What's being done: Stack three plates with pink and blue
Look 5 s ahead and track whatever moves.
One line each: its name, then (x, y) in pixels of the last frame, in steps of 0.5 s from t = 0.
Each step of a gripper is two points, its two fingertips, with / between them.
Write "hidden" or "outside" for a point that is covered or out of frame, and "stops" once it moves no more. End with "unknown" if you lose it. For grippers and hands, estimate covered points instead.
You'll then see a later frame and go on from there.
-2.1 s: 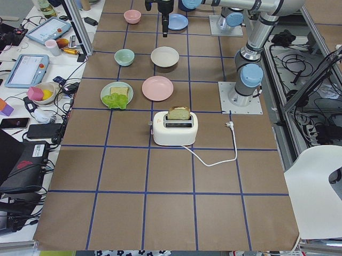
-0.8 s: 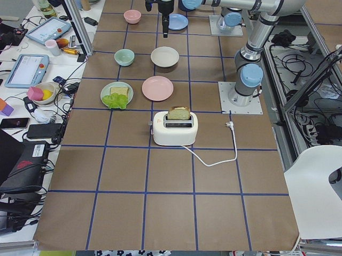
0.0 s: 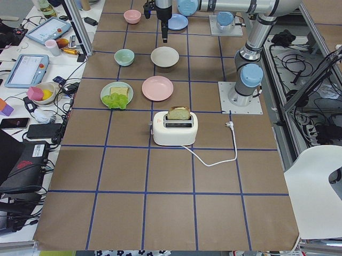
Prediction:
pink plate: (158, 88) (158, 88) (158, 88) (156, 84) (155, 78) (155, 71) (158, 62) (160, 53) (162, 54) (164, 55) (165, 55)
blue plate: (176, 22) (176, 22) (176, 22) (176, 22) (176, 22) hidden hidden hidden hidden hidden (166, 18)
left gripper: (165, 43)/(165, 41) (162, 66)/(162, 63) (161, 79)/(161, 76) (160, 76)/(160, 74) (158, 69)/(158, 67) (159, 60)/(159, 59) (161, 52)/(161, 50) (163, 43)/(163, 42) (165, 44)/(165, 43) (165, 43)/(165, 41) (163, 40)/(163, 38)

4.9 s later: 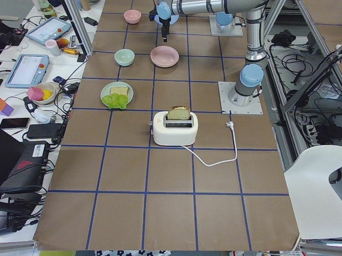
blue plate: (167, 17) (165, 23) (164, 32) (163, 41) (162, 47) (161, 49) (160, 51) (161, 53) (163, 54) stops
left gripper: (165, 42)/(165, 39) (157, 34)/(157, 31) (159, 33)/(159, 30) (163, 33)/(163, 30) (165, 33)/(165, 30) (164, 33)/(164, 30) (164, 33)/(164, 30) (164, 33)/(164, 30) (163, 33)/(163, 30) (163, 33)/(163, 30) (160, 33)/(160, 30)
right gripper: (170, 8)/(170, 7) (168, 14)/(168, 13) (168, 23)/(168, 22) (168, 33)/(168, 31) (168, 39)/(168, 38) (167, 42)/(167, 40) (166, 44)/(166, 42) (165, 40)/(165, 38) (164, 35)/(164, 33) (163, 29)/(163, 27) (162, 27)/(162, 25)

